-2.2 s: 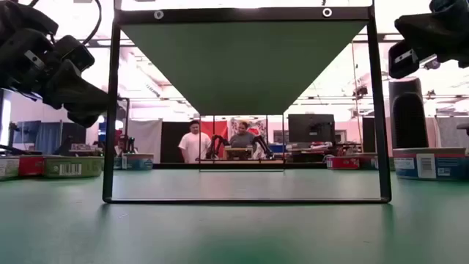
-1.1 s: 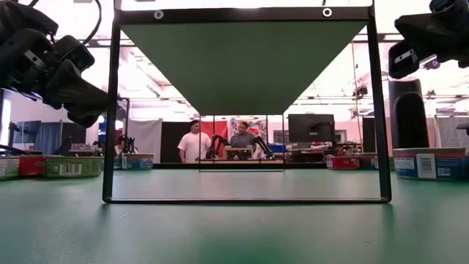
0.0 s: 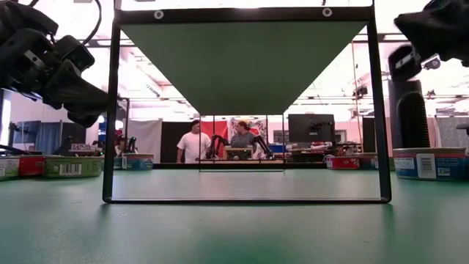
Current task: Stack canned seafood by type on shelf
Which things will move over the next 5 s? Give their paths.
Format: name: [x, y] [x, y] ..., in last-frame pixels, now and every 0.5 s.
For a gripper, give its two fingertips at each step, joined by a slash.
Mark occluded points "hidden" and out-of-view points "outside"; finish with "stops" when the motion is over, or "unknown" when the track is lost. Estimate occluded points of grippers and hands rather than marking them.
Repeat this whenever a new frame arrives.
blue seafood can with white label: [429, 164] [429, 164] [429, 164] [431, 164] [439, 164] hidden hidden hidden hidden hidden hidden
left gripper: [124, 115]/[119, 103] [124, 115]/[119, 103] [124, 115]/[119, 103] [124, 115]/[119, 102] [124, 103]/[119, 90] [127, 59]/[119, 50] [112, 19]/[101, 10] outside outside outside outside
right gripper: [394, 21]/[401, 17] [403, 59]/[409, 56] [412, 97]/[418, 94] [416, 131]/[422, 128] [442, 151]/[451, 147] outside outside outside outside outside outside

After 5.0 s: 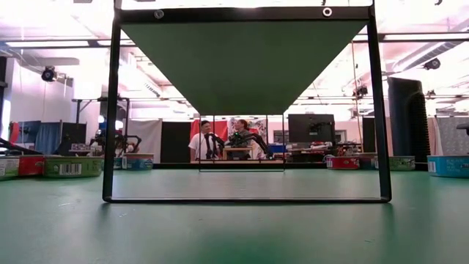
blue seafood can with white label: hidden hidden hidden [466, 167] [460, 176] [437, 178] [420, 178] [429, 180] [437, 135] [446, 89] [404, 50]
left gripper: outside outside outside [154, 1]/[132, 22] [362, 30]/[277, 87] [415, 101]/[317, 136] [427, 156]/[327, 163] [468, 139]/[347, 149] outside outside outside

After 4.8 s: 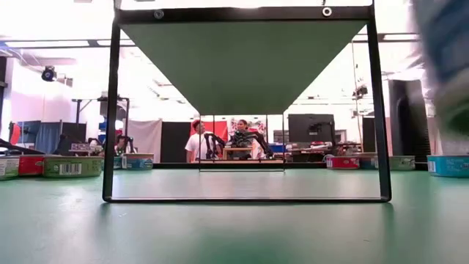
blue seafood can with white label: [451, 62] [333, 32] [216, 1] hidden hidden hidden hidden hidden hidden hidden hidden

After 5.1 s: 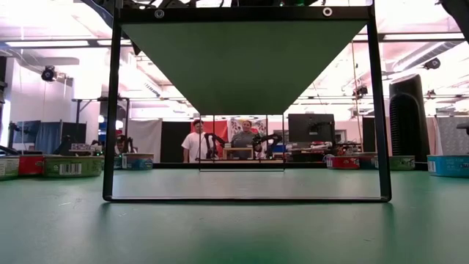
blue seafood can with copper rim: [138, 161] [138, 161] [138, 161] [138, 161] [138, 161] [138, 161] [138, 161] [147, 161] [170, 162] [193, 162] [206, 162]
left gripper: outside outside outside outside outside [136, 80]/[127, 83] [139, 119]/[134, 118] [146, 143]/[142, 139] [156, 146]/[152, 142] [167, 150]/[163, 144] [183, 152]/[179, 147]
right gripper: outside outside outside outside outside [373, 94]/[379, 92] [361, 95]/[367, 97] [351, 94]/[356, 98] [344, 90]/[350, 94] [337, 86]/[343, 90] [339, 88]/[345, 92]

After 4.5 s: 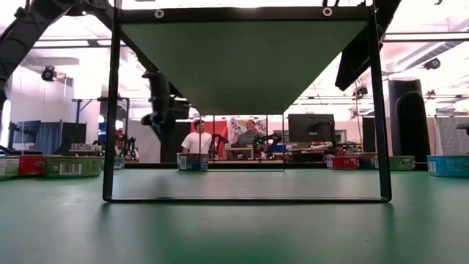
blue seafood can with copper rim: [193, 162] [206, 162] [219, 162] [229, 162] [229, 162] [229, 162] [229, 162] [229, 162] [229, 162] [229, 162] [234, 162]
shelf with black metal frame: [245, 103] [249, 102] [252, 101] stops
left gripper: [167, 150]/[163, 144] [183, 152]/[179, 147] [198, 154]/[195, 151] [208, 150]/[205, 147] [195, 117]/[191, 115] [182, 84]/[177, 83] [177, 76]/[172, 76] [164, 75]/[159, 73] [148, 85]/[145, 83] [149, 87]/[146, 85] [152, 84]/[149, 81]
right gripper: [337, 86]/[343, 90] [339, 88]/[345, 92] [341, 89]/[346, 93] [338, 93]/[342, 96] [312, 106]/[316, 109] [286, 119]/[290, 122] [264, 118]/[268, 121] [249, 109]/[257, 111] [232, 116]/[240, 115] [228, 136]/[234, 135] [233, 150]/[240, 149]

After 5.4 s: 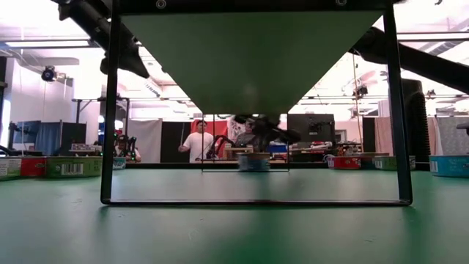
blue seafood can with copper rim: [254, 162] [305, 161] [320, 162] [335, 162] [350, 162] [368, 162] [368, 162] [370, 163] [368, 163] [356, 163] [344, 163]
left gripper: [149, 78]/[146, 76] [139, 60]/[136, 58] outside outside outside outside outside outside [143, 41]/[138, 41] stops
right gripper: [253, 153]/[260, 153] [309, 153]/[315, 153] [326, 153]/[332, 153] [343, 154]/[350, 154] [361, 154]/[367, 154] [366, 131]/[372, 132] [370, 147]/[377, 146] [372, 140]/[378, 139] [398, 151]/[403, 150] [378, 146]/[383, 146] [358, 142]/[363, 142]

